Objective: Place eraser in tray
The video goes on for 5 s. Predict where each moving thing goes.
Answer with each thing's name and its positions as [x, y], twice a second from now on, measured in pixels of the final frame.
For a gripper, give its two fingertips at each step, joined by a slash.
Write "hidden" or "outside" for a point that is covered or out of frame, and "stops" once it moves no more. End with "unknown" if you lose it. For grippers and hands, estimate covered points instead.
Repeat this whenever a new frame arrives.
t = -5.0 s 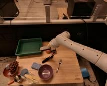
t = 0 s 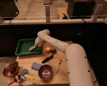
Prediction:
grey rectangular eraser: [34, 48] [33, 48] [33, 48] [33, 49] [33, 49] [33, 49] [33, 49] [33, 50] stops
robot's right gripper: [36, 46]/[35, 46] [36, 46]/[35, 46] [36, 46]/[35, 46] [36, 46]/[34, 46] [37, 46]/[33, 46] [36, 46]/[34, 46] [37, 46]/[33, 46] [39, 46]/[30, 46] [38, 46]/[28, 46] [35, 47]/[26, 47] [35, 47]/[26, 47]

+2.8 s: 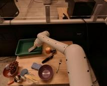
robot's right gripper: [36, 46]/[34, 46] [38, 46]/[31, 46] [38, 46]/[29, 46] [36, 46]/[27, 47] [35, 46]/[26, 47] stops

